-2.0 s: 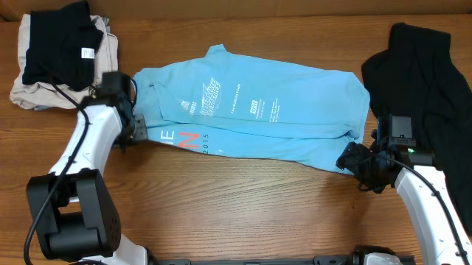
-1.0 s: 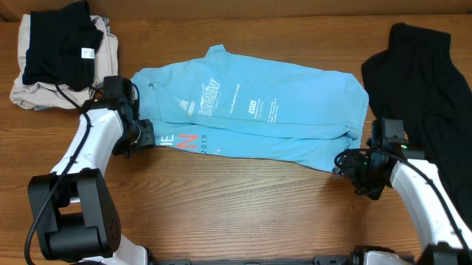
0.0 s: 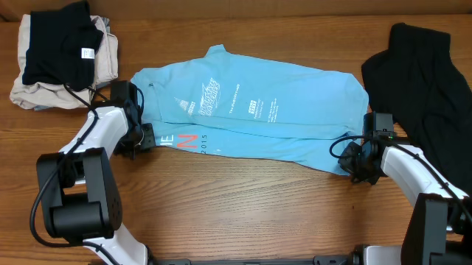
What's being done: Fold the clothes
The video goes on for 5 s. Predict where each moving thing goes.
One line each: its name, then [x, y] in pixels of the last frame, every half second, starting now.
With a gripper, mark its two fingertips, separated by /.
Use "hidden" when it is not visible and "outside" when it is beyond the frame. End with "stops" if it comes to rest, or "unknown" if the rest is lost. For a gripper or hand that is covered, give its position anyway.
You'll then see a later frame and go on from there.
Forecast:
light blue printed T-shirt: [249, 110] [249, 111] [249, 119] [249, 118] [244, 111] [234, 101] [225, 90] [203, 68] [220, 38] [232, 3] [235, 34]
robot's left gripper: [137, 151]/[145, 149] [138, 150]/[138, 150] [117, 134]/[118, 133] [135, 155]/[156, 150] [130, 155]/[131, 155] [100, 119]/[100, 119] [77, 66]/[78, 66] [25, 4]/[25, 3] outside outside [95, 34]/[96, 34]
robot's right gripper: [346, 166]/[352, 170] [352, 168]/[352, 168] [368, 168]/[368, 168] [367, 163]/[368, 163] [367, 163]/[367, 164] [364, 157]/[364, 157] [382, 102]/[382, 102] [407, 65]/[407, 65] [412, 12]/[412, 12] outside [391, 43]/[391, 43]

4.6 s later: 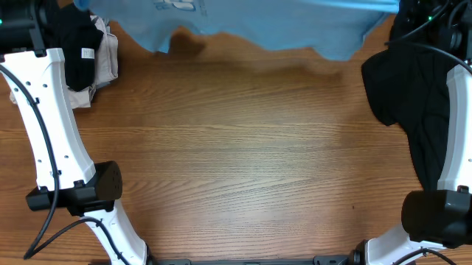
light blue printed T-shirt: [236, 1] [235, 42] [234, 82] [236, 107] [237, 118] [237, 122] stops
robot's left gripper: outside [98, 47]/[99, 47] [105, 79]/[105, 79] [117, 126]/[118, 126] [112, 142]/[129, 141] [105, 126]/[136, 125] [152, 25]/[186, 36] [165, 33]/[194, 42] [168, 38]/[196, 46] [169, 40]/[196, 46] [180, 43]/[184, 43]
robot's right gripper: [405, 3]/[405, 3] [387, 56]/[387, 56] [375, 99]/[376, 99] [364, 146]/[364, 146] [354, 169]/[368, 179] [352, 150]/[378, 166] [361, 108]/[390, 121] [361, 107]/[390, 119] [361, 108]/[390, 120] [362, 108]/[389, 120] [365, 106]/[387, 115]

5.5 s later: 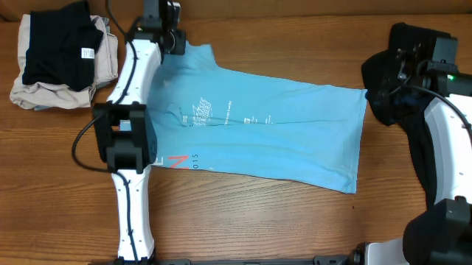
light blue printed T-shirt: [237, 122] [235, 122] [235, 123] [234, 122] [233, 123] [230, 131] [227, 140] [225, 146] stops
robot's left gripper: [174, 39]/[174, 39] [166, 30]/[166, 30] [166, 36]/[166, 36] [165, 43]/[165, 43] [156, 41]/[156, 41] [141, 80]/[141, 80] [132, 119]/[133, 119] [145, 140]/[157, 140] [128, 101]/[165, 101] [127, 64]/[165, 61] [127, 64]/[165, 61]
robot's right gripper: [374, 91]/[381, 94] [348, 87]/[366, 92] [350, 88]/[362, 91] [355, 98]/[355, 98] [364, 89]/[365, 89] [365, 109]/[365, 109] [359, 138]/[359, 138] [357, 158]/[368, 164] [348, 147]/[369, 158] [342, 155]/[355, 161] [359, 160]/[360, 160]

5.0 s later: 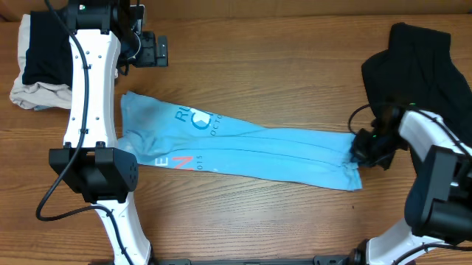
light blue printed T-shirt: [226, 147] [229, 145] [229, 144] [226, 144] [226, 144] [226, 144] [224, 143] [217, 142] stops
robot's right gripper: [356, 161]/[356, 161] [370, 130]/[370, 130] [297, 127]/[297, 127] [252, 137]/[273, 135] [272, 145]/[290, 141] [271, 151]/[282, 146] [265, 144]/[265, 144] [221, 167]/[231, 161] [241, 122]/[261, 116] [247, 126]/[264, 125] [252, 126]/[261, 127]

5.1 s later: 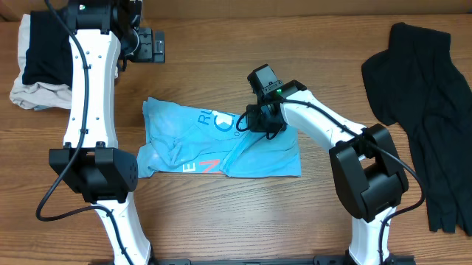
robot's left gripper: [121, 57]/[160, 55] [121, 56]/[160, 54] [121, 56]/[160, 54] [121, 56]/[160, 54] [121, 56]/[160, 54] [121, 55]/[160, 54] [121, 55]/[160, 53] [121, 54]/[160, 53] [121, 54]/[160, 53] [121, 57]/[160, 56] [98, 75]/[142, 73]
robot's right gripper: [255, 126]/[259, 126] [247, 112]/[247, 112] [214, 113]/[218, 112] [257, 122]/[281, 123] [281, 123]/[281, 123] [279, 109]/[279, 109] [288, 108]/[289, 108] [283, 123]/[284, 123] [286, 124]/[287, 124] [284, 124]/[302, 123] [286, 84]/[317, 83]

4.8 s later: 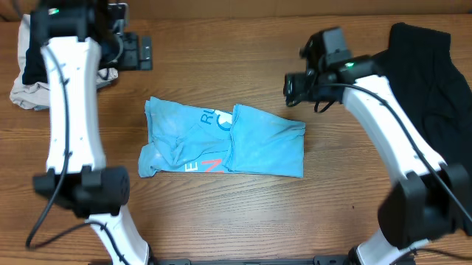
light blue printed T-shirt: [220, 141] [220, 141] [220, 141] [220, 141] [218, 140] [215, 140] [195, 130] [187, 124] [200, 127] [215, 134] [221, 138]
robot's left gripper: [108, 67]/[149, 64] [110, 92]/[148, 91] [136, 123]/[165, 124] [144, 130]/[171, 134] [160, 139]/[173, 140] [160, 137]/[160, 137] [139, 103]/[140, 103] [146, 88]/[146, 88] [182, 99]/[182, 99] [221, 110]/[222, 111] [235, 111]/[263, 131]
robot's right gripper: [285, 92]/[313, 92] [285, 89]/[317, 88] [285, 92]/[318, 91] [286, 92]/[318, 91] [286, 92]/[318, 91] [288, 94]/[290, 94] [264, 124]/[264, 124] [248, 138]/[248, 138] [246, 141]/[246, 141] [303, 80]/[303, 80] [326, 78]/[328, 79]

